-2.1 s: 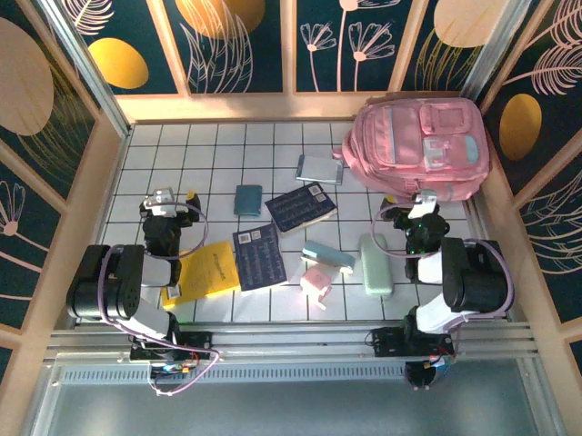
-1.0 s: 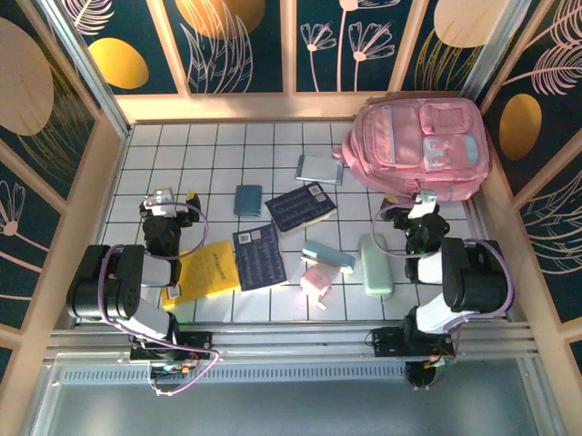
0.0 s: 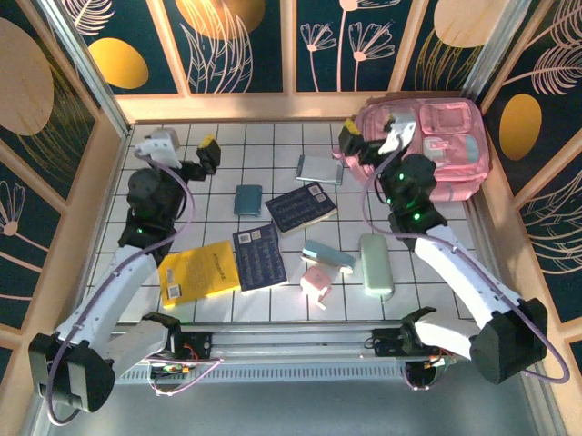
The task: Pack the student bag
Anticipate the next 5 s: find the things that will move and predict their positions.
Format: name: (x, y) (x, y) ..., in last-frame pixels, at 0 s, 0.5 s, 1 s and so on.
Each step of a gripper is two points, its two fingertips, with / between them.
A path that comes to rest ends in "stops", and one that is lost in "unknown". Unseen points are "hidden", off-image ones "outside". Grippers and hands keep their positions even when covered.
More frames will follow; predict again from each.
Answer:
pink backpack: (416, 150) (416, 150) (416, 150) (415, 150) (408, 149) (392, 151) (376, 163) (368, 160) stops
robot's left gripper: (172, 136)/(209, 136) (184, 180)/(213, 164) (179, 192)/(207, 177) (187, 194)/(214, 183) (199, 189)/(224, 182) (227, 180)/(246, 177) (301, 184)/(321, 189) (328, 189)/(342, 192) (337, 202)/(352, 200) (335, 203)/(346, 201) (317, 207)/(321, 207)
robot's right gripper: (351, 121)/(388, 117) (370, 111)/(398, 124) (381, 122)/(407, 134) (377, 132)/(392, 139) (386, 129)/(386, 129) (390, 118)/(390, 118) (366, 130)/(366, 130) (367, 119)/(367, 119) stops

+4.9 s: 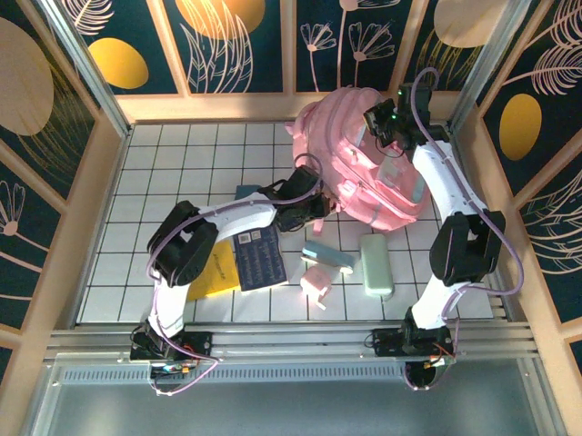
pink backpack: (364, 160) (364, 160) (362, 161) (362, 162) (361, 162) (360, 162) (356, 161) (346, 163) (348, 163) (351, 164) (354, 163)
robot's left gripper: (322, 209)/(326, 208) (308, 203)/(322, 203) (319, 199)/(333, 201) (326, 205)/(333, 206) (325, 203)/(336, 205) (327, 202)/(330, 202) (321, 196)/(323, 197) (301, 190)/(303, 191) (294, 183)/(297, 183) (309, 184)/(310, 184) (317, 188)/(318, 188)
robot's right gripper: (366, 117)/(366, 117) (366, 116)/(366, 117) (363, 118)/(363, 119) (362, 119)/(362, 119) (362, 118)/(362, 119) (360, 120)/(360, 121) (358, 121)/(359, 121) (345, 123)/(345, 123) (329, 119)/(339, 124) (342, 138)/(355, 148) (341, 193)/(350, 216)

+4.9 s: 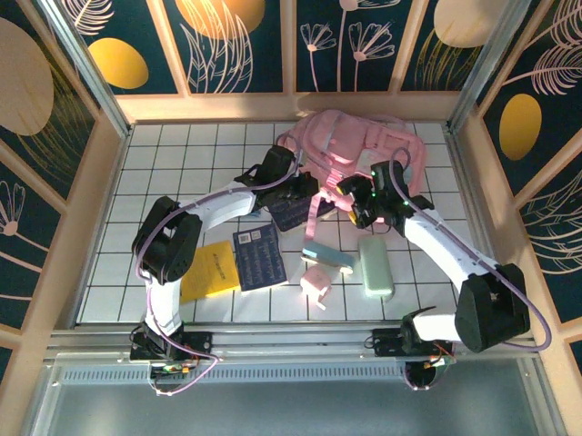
pink backpack: (354, 163) (356, 162) (353, 159) (359, 160) (367, 160) (369, 163) (368, 163) (366, 165) (367, 162) (368, 163) (371, 164)
robot's left gripper: (316, 188)/(318, 187) (320, 196)/(322, 196) (318, 193)/(319, 192) (305, 190)/(306, 190) (299, 188)/(303, 188) (294, 187)/(300, 187) (286, 189)/(297, 190) (289, 179)/(305, 183) (301, 174)/(312, 180) (313, 149)/(318, 153) (310, 163)/(317, 169)
robot's right gripper: (340, 189)/(349, 211) (359, 192)/(364, 205) (365, 187)/(365, 188) (386, 190)/(386, 190) (402, 174)/(410, 188) (340, 162)/(361, 167) (339, 161)/(352, 166) (340, 161)/(340, 162) (366, 134)/(366, 134) (364, 135)/(364, 135) (366, 128)/(366, 128)

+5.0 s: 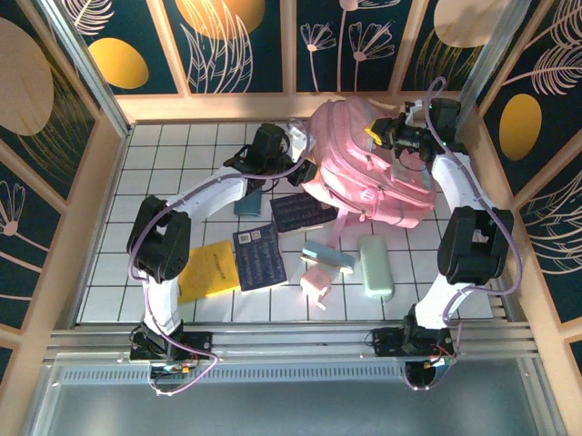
pink backpack: (371, 164) (369, 163) (367, 163) (365, 163) (365, 163) (363, 162) (361, 160) (357, 163) (356, 166) (354, 174) (354, 175)
robot's left gripper: (310, 163)/(317, 169) (307, 178)/(317, 183) (315, 190)/(327, 192) (320, 188)/(332, 190) (317, 190)/(329, 191) (315, 194)/(326, 196) (315, 187)/(316, 187) (306, 187)/(306, 187) (289, 170)/(290, 170) (301, 175)/(302, 175) (296, 177)/(296, 177)
robot's right gripper: (366, 128)/(366, 128) (364, 129)/(364, 129) (363, 127)/(363, 127) (360, 128)/(360, 128) (360, 127)/(360, 128) (357, 128)/(357, 128) (357, 125)/(357, 125) (353, 131)/(353, 131) (348, 134)/(348, 134) (354, 114)/(367, 127) (337, 167)/(348, 182)

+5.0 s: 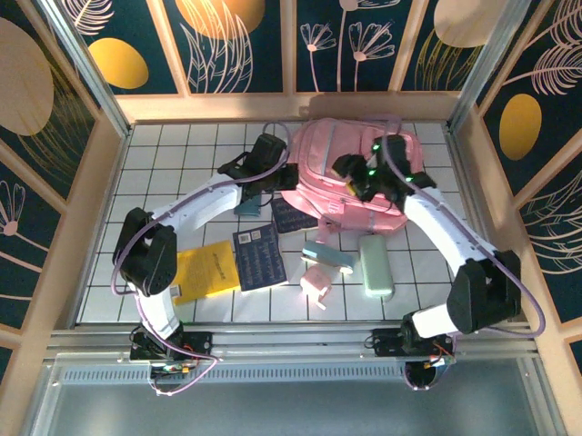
pink backpack: (354, 175) (351, 176) (349, 177) (345, 176) (350, 171) (350, 173) (352, 174) (353, 175) (352, 176) (347, 179) (344, 181)
mint green pencil case: (376, 265) (376, 265) (376, 265) (376, 265) (376, 265) (376, 270) (376, 272) (376, 273) (376, 276) (376, 281) (376, 285)
robot's left gripper: (295, 177)/(295, 177) (256, 167)/(256, 167) (257, 173)/(258, 173) (258, 173)/(261, 173) (264, 152)/(277, 156) (277, 150)/(289, 160) (279, 174)/(292, 188) (284, 173)/(293, 185) (286, 176)/(287, 177) (277, 170)/(277, 170) (276, 163)/(277, 163)
robot's right gripper: (335, 169)/(347, 183) (319, 179)/(325, 196) (320, 146)/(331, 158) (314, 154)/(314, 155) (341, 136)/(342, 136) (350, 137)/(350, 137) (350, 136)/(350, 136) (347, 136)/(348, 136) (345, 137)/(345, 137) (338, 140)/(338, 140) (338, 124)/(351, 130)

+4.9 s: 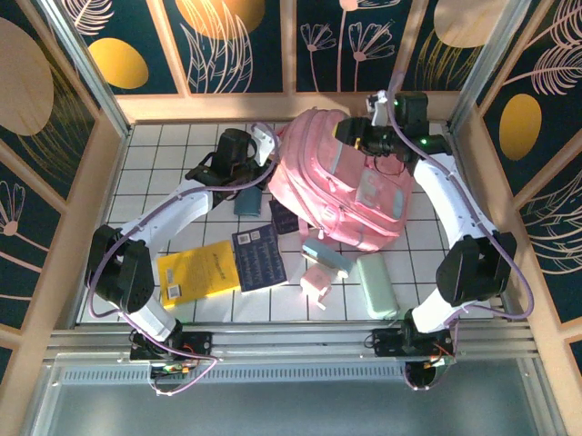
pink backpack: (343, 181) (346, 183) (349, 180) (349, 159) (359, 163) (359, 163) (360, 164) (361, 164) (365, 167) (371, 172) (376, 176)
robot's left gripper: (274, 163)/(275, 163) (287, 170)/(287, 170) (290, 163)/(291, 163) (294, 175)/(294, 175) (322, 197)/(323, 197) (325, 197)/(326, 197) (323, 198)/(323, 198) (316, 189)/(316, 189) (304, 177)/(305, 177) (312, 174)/(313, 174) (320, 180)/(321, 180)
robot's right gripper: (334, 133)/(345, 138) (331, 162)/(337, 165) (325, 219)/(328, 220) (364, 183)/(371, 186) (356, 180)/(367, 197) (348, 190)/(349, 206) (349, 189)/(349, 190) (358, 185)/(358, 185) (381, 179)/(381, 180) (394, 169)/(399, 188) (366, 171)/(370, 191)

